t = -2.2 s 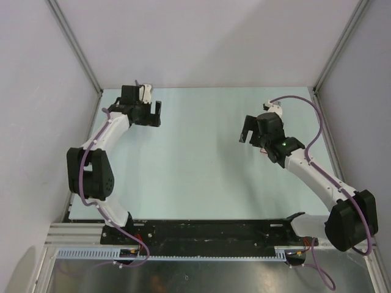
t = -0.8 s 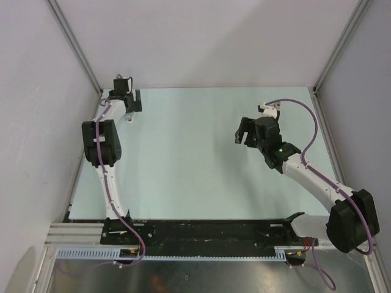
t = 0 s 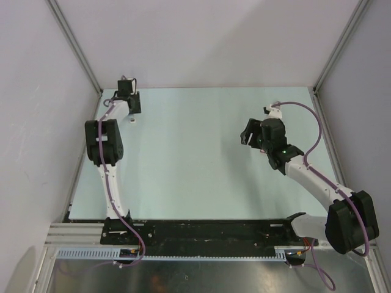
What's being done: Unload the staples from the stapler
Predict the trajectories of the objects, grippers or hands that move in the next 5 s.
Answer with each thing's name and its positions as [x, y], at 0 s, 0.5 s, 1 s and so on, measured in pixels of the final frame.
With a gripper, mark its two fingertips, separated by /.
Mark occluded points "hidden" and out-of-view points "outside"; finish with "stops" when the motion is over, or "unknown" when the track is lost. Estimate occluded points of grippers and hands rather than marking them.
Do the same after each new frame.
light blue and white stapler: [132, 113] [133, 113] [146, 135] [155, 156] [157, 159] [157, 159] [157, 159] [158, 159] [155, 154] [152, 148] [148, 142]
robot's left gripper: [129, 111]/[137, 111] [131, 112]/[136, 112] [145, 132]/[150, 132] [151, 156]/[156, 155] [152, 154]/[169, 152] [132, 144]/[150, 139] [115, 146]/[132, 140] [111, 147]/[130, 141] [114, 149]/[132, 144] [125, 155]/[142, 152] [133, 158]/[148, 162]
robot's right gripper: [242, 134]/[256, 137] [244, 132]/[254, 134] [241, 133]/[251, 134] [228, 141]/[238, 141] [208, 150]/[221, 149] [168, 153]/[184, 149] [148, 159]/[161, 153] [154, 161]/[165, 157] [155, 160]/[161, 158] [158, 153]/[164, 152] [150, 142]/[156, 143]

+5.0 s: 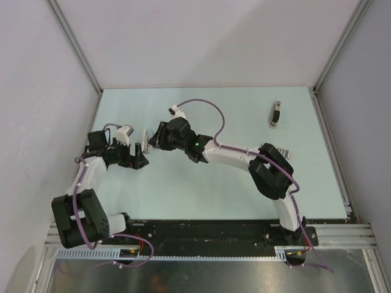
light blue and white stapler: [148, 142] [153, 148] [148, 143] [147, 147] [148, 148] [152, 155] [155, 161] [159, 160] [162, 147] [156, 144] [154, 146]
robot's left gripper: [133, 158]/[148, 162] [131, 155]/[145, 164] [134, 157]/[147, 168] [137, 158]/[144, 165] [139, 161]/[141, 163] [136, 162]/[136, 163] [136, 162]/[137, 164] [137, 156]/[138, 158] [146, 143]/[154, 156] [139, 134]/[153, 145] [139, 137]/[154, 147]
robot's right gripper: [150, 142]/[156, 142] [157, 147]/[162, 148] [151, 144]/[156, 145] [150, 147]/[155, 149] [151, 152]/[155, 153] [152, 161]/[156, 161] [156, 172]/[160, 171] [158, 173]/[162, 171] [167, 154]/[172, 153] [156, 149]/[162, 148] [154, 149]/[162, 148]

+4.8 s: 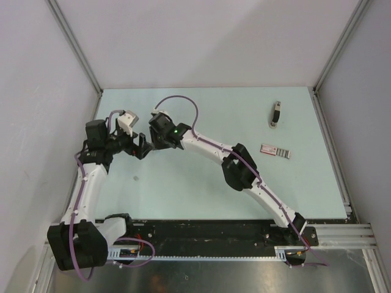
black and beige stapler: [276, 114] [276, 114] [276, 114] [276, 114] [276, 114] hidden [276, 114] [276, 114] [276, 114] [271, 114] [244, 124]
robot's right gripper: [154, 148]/[160, 147] [152, 150]/[165, 148] [160, 144]/[173, 144] [152, 142]/[164, 142] [149, 147]/[161, 147] [221, 100]/[239, 107] [261, 107]/[279, 114] [273, 112]/[289, 119] [274, 115]/[283, 119] [272, 115]/[277, 117] [242, 123]/[247, 124]

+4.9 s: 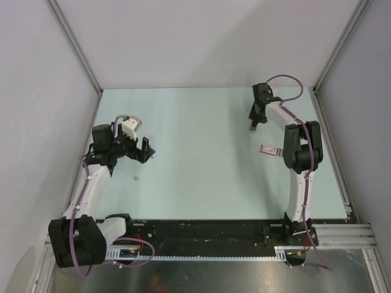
black and beige stapler: [255, 118] [212, 142] [186, 152] [180, 154] [180, 155] [180, 156] [180, 156] [180, 155] [180, 153] [183, 154] [189, 159]
robot's left gripper: [139, 141]/[154, 151] [137, 143]/[153, 152] [144, 148]/[159, 158] [163, 164]/[173, 175] [166, 164]/[175, 174] [168, 164]/[176, 172] [172, 169]/[175, 171] [171, 166]/[171, 167] [169, 162]/[170, 163] [167, 156]/[167, 157] [168, 155]/[169, 156]
robot's right gripper: [253, 120]/[258, 121] [211, 142]/[216, 142] [183, 155]/[189, 157] [181, 155]/[185, 158] [181, 157]/[186, 160] [179, 159]/[183, 162] [178, 161]/[182, 163] [175, 164]/[180, 166] [176, 164]/[180, 164] [183, 166]/[187, 165] [191, 174]/[195, 172]

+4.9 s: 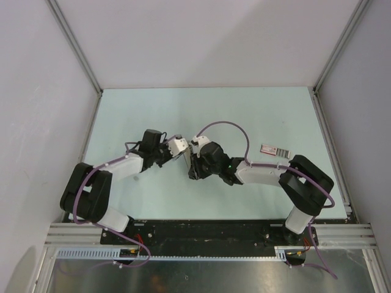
black and beige stapler: [188, 159] [192, 161] [192, 160] [193, 161] [196, 150] [200, 138] [194, 137] [185, 136] stops
robot's left gripper: [168, 155]/[169, 156] [169, 150]/[169, 151] [169, 141]/[170, 142] [170, 144]/[171, 145] [187, 148]/[189, 151] [180, 145]/[188, 154] [164, 139]/[173, 146] [161, 141]/[171, 148] [161, 142]/[171, 149] stops
robot's right gripper: [190, 173]/[194, 171] [194, 175]/[199, 173] [197, 175]/[201, 173] [197, 176]/[201, 174] [193, 153]/[198, 152] [199, 139]/[204, 139] [195, 135]/[200, 134] [183, 136]/[188, 135] [203, 125]/[220, 125] [272, 126]/[287, 134] [287, 137]/[301, 148]

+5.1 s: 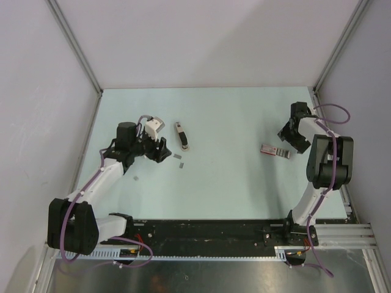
red and white staple box: [275, 151] [275, 151] [275, 151] [273, 151] [261, 152] [238, 163] [225, 178] [219, 186] stops
robot's left gripper: [161, 145]/[171, 152] [161, 145]/[171, 153] [161, 145]/[171, 153] [161, 144]/[170, 152] [161, 145]/[171, 152] [161, 143]/[170, 151] [160, 143]/[170, 152] [162, 144]/[171, 154] [164, 145]/[173, 162] [173, 142]/[173, 161] [179, 150]/[175, 163]
robot's right gripper: [284, 141]/[298, 152] [283, 144]/[296, 155] [282, 145]/[295, 155] [279, 146]/[292, 154] [263, 147]/[277, 153] [234, 160]/[250, 164] [219, 177]/[236, 182] [222, 178]/[238, 186] [233, 149]/[249, 157] [239, 145]/[253, 150] [241, 140]/[253, 145]

